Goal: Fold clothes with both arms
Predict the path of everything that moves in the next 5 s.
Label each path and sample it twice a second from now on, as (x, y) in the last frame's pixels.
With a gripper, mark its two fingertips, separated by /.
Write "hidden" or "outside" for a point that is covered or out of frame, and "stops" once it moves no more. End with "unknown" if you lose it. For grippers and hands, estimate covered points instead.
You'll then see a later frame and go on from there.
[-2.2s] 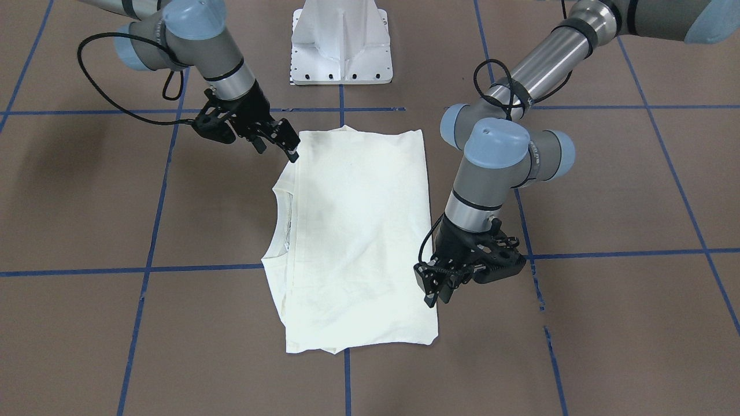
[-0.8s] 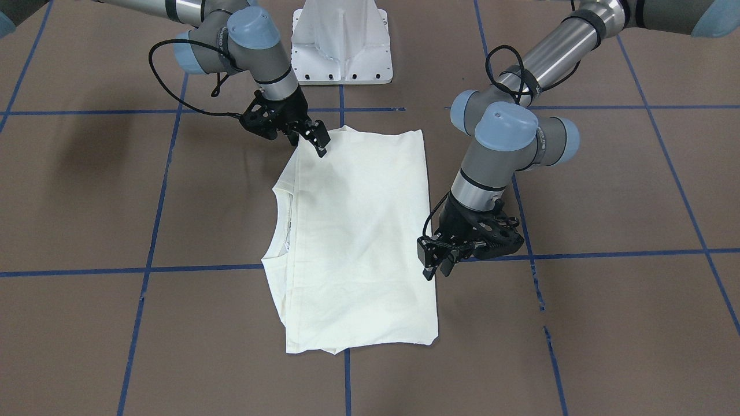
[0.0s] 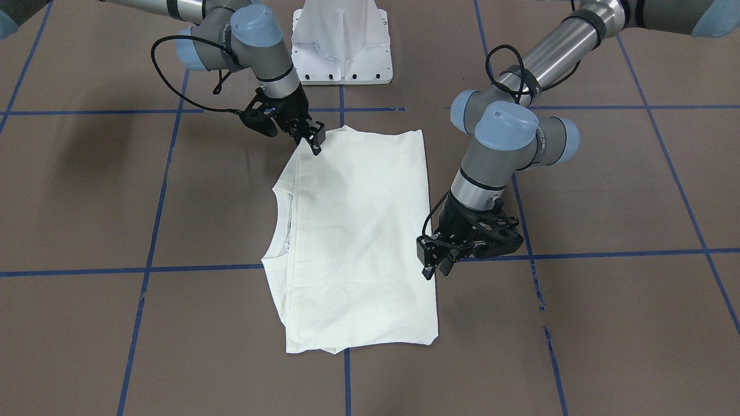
white t-shirt: (354, 240) (354, 239) (354, 238) (350, 233) (349, 231) (349, 231) (346, 227) (343, 221) (339, 214) (326, 187) (313, 160)
robot's left gripper: (442, 275)/(426, 278) (441, 271)/(425, 275) (426, 216)/(411, 219) (426, 160)/(409, 164) (420, 137)/(405, 141) (409, 132)/(400, 134) (395, 124)/(395, 124) (372, 116)/(371, 116) (364, 99)/(363, 99) (351, 79)/(351, 79) (363, 65)/(362, 65)
robot's right gripper: (318, 154)/(303, 147) (312, 150)/(310, 149) (308, 140)/(307, 139) (298, 135)/(297, 135) (298, 135)/(297, 134) (299, 135)/(297, 134) (297, 134)/(296, 134) (288, 129)/(286, 128) (285, 128)/(284, 128) (266, 119)/(265, 118) (253, 74)/(251, 73)

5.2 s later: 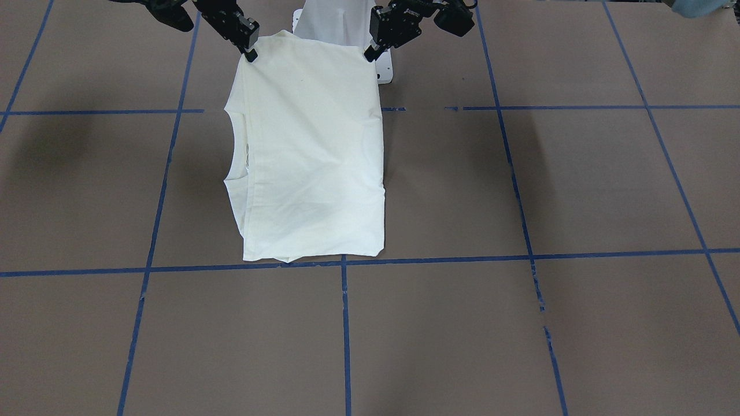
white t-shirt: (308, 149) (306, 167) (304, 185) (303, 203) (303, 210) (303, 217) stops
robot's left gripper: (367, 61)/(367, 61) (370, 76)/(370, 76) (369, 136)/(368, 136) (374, 193)/(373, 193) (374, 231)/(373, 231) (390, 252)/(384, 252) (409, 242)/(402, 241) (472, 238)/(466, 236) (581, 236)/(574, 233) (738, 221)/(729, 218) outside
robot's right gripper: (254, 60)/(252, 59) (253, 66)/(251, 65) (251, 140)/(249, 138) (249, 197)/(247, 195) (251, 227)/(249, 226) (252, 235)/(250, 234) (239, 253)/(228, 244) (162, 266)/(129, 246) (68, 253)/(27, 242) outside outside

